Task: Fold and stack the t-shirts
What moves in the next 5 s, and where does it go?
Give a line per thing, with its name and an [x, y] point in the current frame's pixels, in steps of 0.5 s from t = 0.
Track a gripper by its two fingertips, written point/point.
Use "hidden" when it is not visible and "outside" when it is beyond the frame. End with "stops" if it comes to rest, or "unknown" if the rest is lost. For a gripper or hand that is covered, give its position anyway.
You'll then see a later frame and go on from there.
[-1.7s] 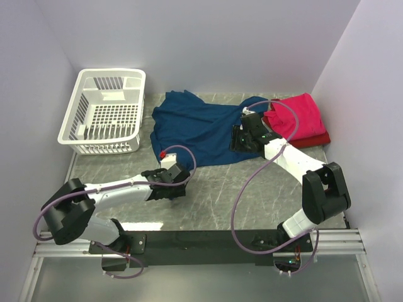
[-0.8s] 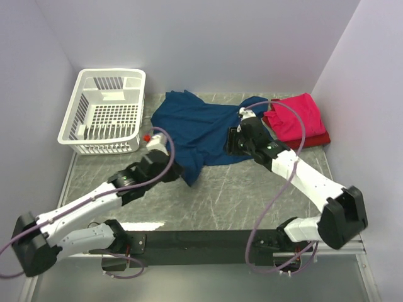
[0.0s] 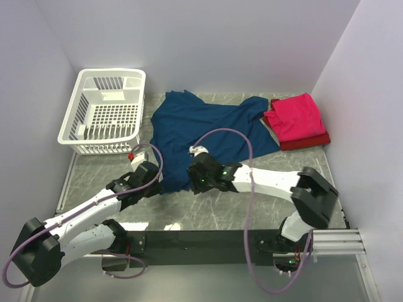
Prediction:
dark blue t-shirt: [203, 137] [203, 137] [203, 137] [202, 141] [202, 144] [202, 144] [202, 144] [202, 144] [201, 145] [200, 146] [202, 148]
robot's left gripper: [160, 187]/[161, 187] [159, 186]/[160, 186] [160, 186]/[160, 186] [159, 194]/[163, 192] [155, 183]/[171, 176] [179, 165]/[196, 161] [180, 165]/[197, 162] [179, 165]/[196, 161] [175, 168]/[192, 164] [172, 170]/[189, 166] [169, 170]/[186, 166]
robot's right gripper: [192, 189]/[200, 185] [184, 189]/[191, 186] [191, 187]/[191, 187] [198, 203]/[198, 203] [198, 203]/[207, 199] [233, 157]/[243, 157] [256, 159]/[264, 161] [261, 157]/[268, 159] [261, 154]/[268, 157] [265, 158]/[265, 158] [267, 170]/[267, 170]

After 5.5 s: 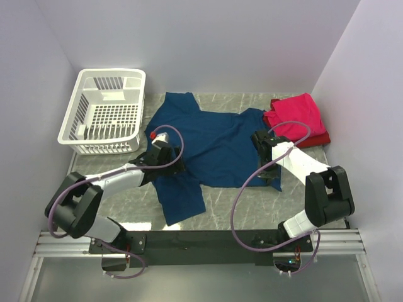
robot's left gripper: [168, 170]/[185, 166] [159, 186]/[178, 181] [158, 217]/[177, 211] [168, 222]/[180, 216] [171, 217]/[171, 217] [173, 194]/[173, 194] [170, 178]/[170, 178] [170, 172]/[170, 172] stops
robot's right gripper: [267, 182]/[267, 182] [256, 165]/[264, 166] [253, 159]/[261, 160] [254, 157]/[261, 158] [258, 159]/[265, 160] [263, 162]/[270, 164] [284, 166]/[289, 171] [286, 172]/[291, 177] [284, 185]/[288, 190] stops

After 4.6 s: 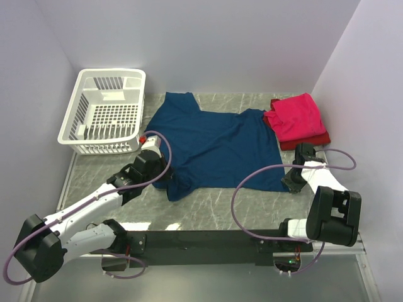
dark blue t-shirt: [209, 148] [209, 148] [209, 148] [208, 148] [208, 149] [207, 150] [207, 148] [207, 139] stops
robot's left gripper: [173, 170]/[173, 170] [172, 169]/[172, 169] [171, 167]/[171, 167] [171, 169]/[171, 169] [169, 176]/[169, 176] [166, 184]/[166, 184] [172, 165]/[172, 165] [169, 140]/[169, 140] [167, 127]/[167, 127] [163, 126]/[163, 126] [159, 127]/[159, 127]
robot's right gripper: [285, 187]/[290, 191] [283, 187]/[287, 190] [280, 188]/[285, 193] [283, 188]/[283, 188] [286, 183]/[286, 183] [290, 179]/[290, 179] [285, 168]/[285, 168] [284, 148]/[284, 148] [279, 140]/[279, 140] [276, 139]/[276, 139] [275, 139]/[275, 139]

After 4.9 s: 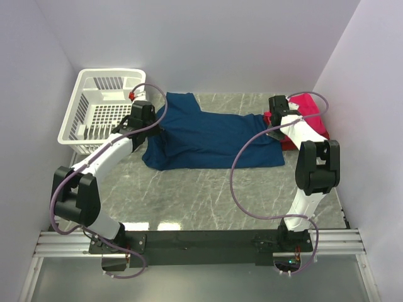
dark blue t-shirt: [205, 137] [205, 137] [205, 137] [205, 137] [205, 137] [205, 137] [205, 137] [205, 137] [206, 138] [207, 144] [208, 148]
robot's left gripper: [159, 127]/[159, 127] [154, 128]/[154, 128] [152, 128]/[156, 127] [153, 123]/[169, 117] [148, 154]/[163, 149] [147, 162]/[163, 156] [151, 166]/[164, 162] [155, 167]/[161, 165] [160, 169]/[160, 169] [159, 174]/[159, 174] [145, 179]/[160, 172]
robot's right gripper: [275, 139]/[275, 139] [276, 139]/[276, 139] [274, 139]/[275, 139] [262, 127]/[271, 129] [221, 134]/[228, 134] [195, 157]/[201, 156] [195, 164]/[202, 163] [199, 165]/[200, 164] [200, 165]/[200, 165] [206, 177]/[206, 177] [202, 174]/[207, 173]

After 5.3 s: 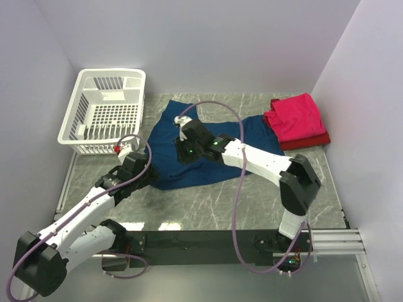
robot's left gripper: [142, 181]/[157, 174] [140, 185]/[155, 177] [141, 185]/[155, 178] [144, 183]/[156, 176] [145, 182]/[157, 176] [145, 182]/[156, 176] [145, 182]/[156, 176] [144, 182]/[155, 177] [144, 181]/[155, 177] [147, 183]/[153, 180] [148, 180]/[148, 180]
robot's right gripper: [178, 161]/[183, 158] [170, 180]/[175, 177] [169, 177]/[174, 174] [169, 170]/[174, 166] [169, 175]/[174, 171] [171, 176]/[175, 172] [176, 168]/[176, 168] [188, 144]/[188, 144] [192, 138]/[192, 138] stops

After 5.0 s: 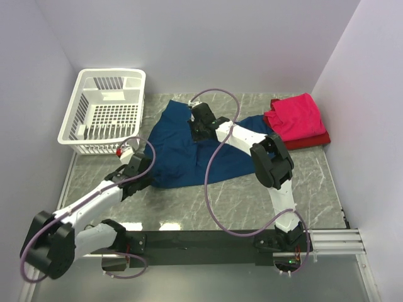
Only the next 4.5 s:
robot's left gripper: [148, 180]/[148, 180] [143, 189]/[148, 186] [150, 179]/[155, 177] [153, 181]/[159, 179] [156, 182]/[156, 182] [152, 181]/[152, 181] [148, 185]/[148, 185] [146, 185]/[146, 185] [142, 193]/[150, 188] [150, 166]/[162, 160]
robot's right gripper: [194, 138]/[194, 138] [195, 136]/[195, 136] [195, 136]/[195, 136] [196, 139]/[196, 139] [196, 139]/[196, 139] [196, 140]/[196, 140] [195, 138]/[195, 138] [197, 137]/[197, 137] [197, 133]/[198, 133] [200, 136]/[206, 135]

